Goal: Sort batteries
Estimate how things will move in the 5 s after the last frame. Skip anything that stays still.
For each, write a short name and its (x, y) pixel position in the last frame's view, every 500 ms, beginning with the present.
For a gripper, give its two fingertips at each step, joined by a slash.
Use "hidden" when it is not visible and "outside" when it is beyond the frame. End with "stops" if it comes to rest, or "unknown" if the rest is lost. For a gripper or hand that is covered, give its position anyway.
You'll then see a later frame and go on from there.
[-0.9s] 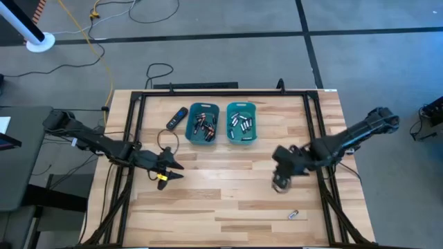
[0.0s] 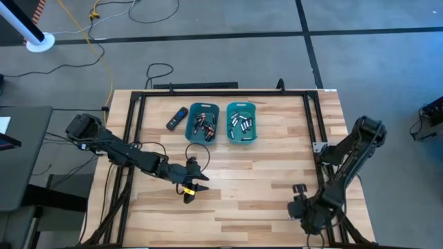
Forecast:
silver battery: (293, 214) hidden hidden hidden (293, 180) (271, 148) (239, 127) stops
robot's left gripper: (209, 181)/(209, 189) (210, 176)/(210, 185) (193, 161)/(194, 170) (184, 152)/(184, 159) (178, 150)/(178, 158) (175, 148)/(174, 156) stops
robot's right gripper: (296, 216)/(294, 207) (295, 218)/(293, 209) (289, 212)/(288, 210) (280, 205)/(280, 204) (266, 184)/(266, 184) (248, 136)/(248, 135) (241, 122)/(241, 122) (239, 127)/(240, 126) (239, 126)/(243, 121) (246, 122)/(250, 116) (260, 152)/(260, 149)

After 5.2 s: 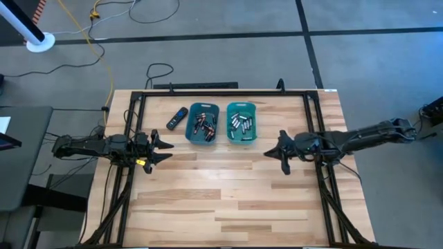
robot's right gripper: (264, 154)/(264, 154) (271, 148)/(271, 148) (275, 150)/(275, 150) (275, 163)/(275, 163) stops

